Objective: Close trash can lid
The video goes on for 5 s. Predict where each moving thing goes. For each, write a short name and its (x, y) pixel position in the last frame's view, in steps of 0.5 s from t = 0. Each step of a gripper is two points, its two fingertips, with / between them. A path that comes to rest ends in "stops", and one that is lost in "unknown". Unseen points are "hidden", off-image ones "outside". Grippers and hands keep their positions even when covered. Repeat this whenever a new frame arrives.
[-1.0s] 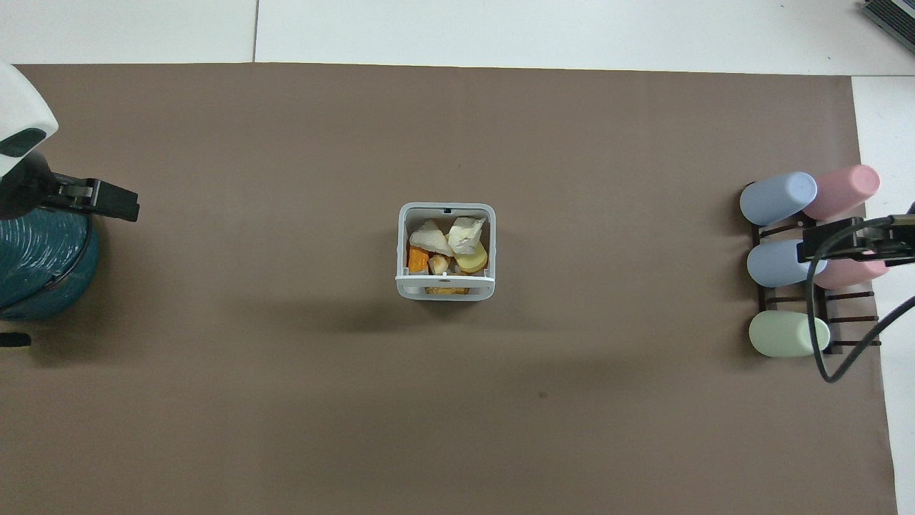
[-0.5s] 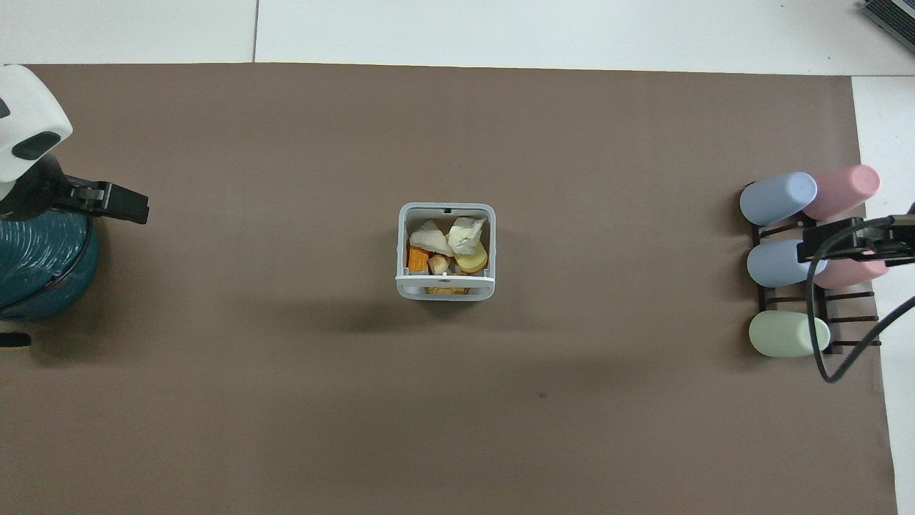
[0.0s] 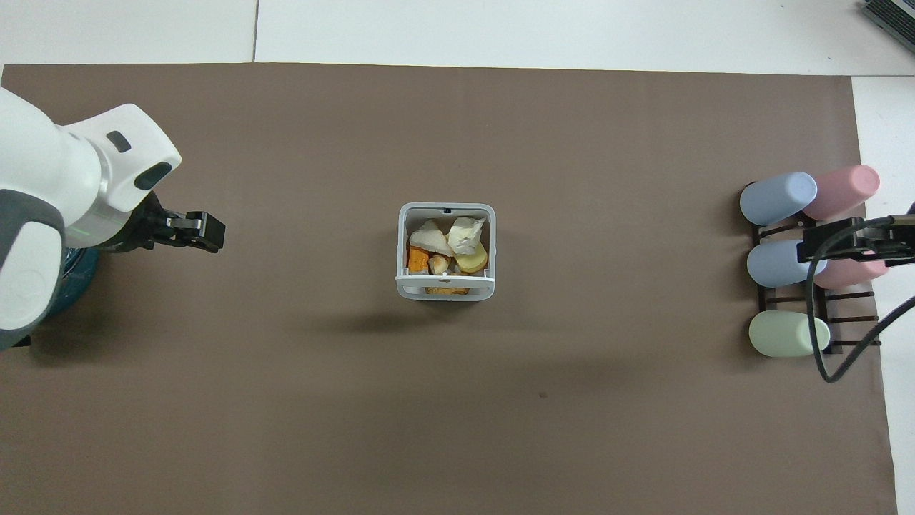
white trash can lid: (446, 282) (446, 282) (446, 282) (446, 282) (446, 281) (446, 270) (446, 260) (446, 254) stops
robot's left gripper: (212, 242)/(149, 239) (245, 292)/(243, 292) (330, 306)/(329, 306) (388, 320)/(387, 320) (427, 314)/(427, 314) (444, 273)/(443, 274) (443, 243)/(442, 243) (448, 237)/(447, 237) (453, 231)/(453, 231) (454, 231)/(453, 231) (436, 215)/(435, 215)

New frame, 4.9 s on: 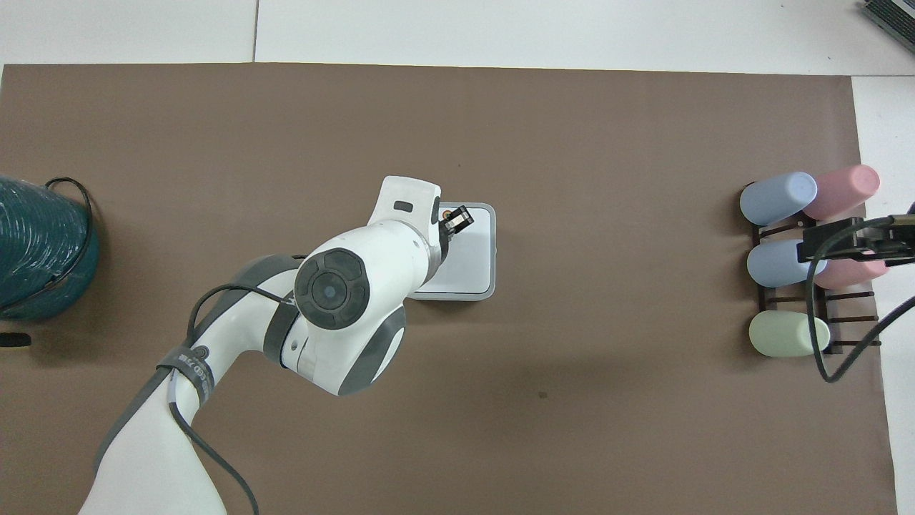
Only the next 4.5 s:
robot's left gripper: (447, 223)/(447, 223) (392, 191)/(392, 191) (286, 184)/(286, 184) (199, 196)/(198, 196) (133, 212)/(132, 211) (113, 221)/(103, 219) (148, 202)/(77, 188) (148, 195)/(70, 180) (155, 197)/(78, 181) (146, 192)/(69, 177)

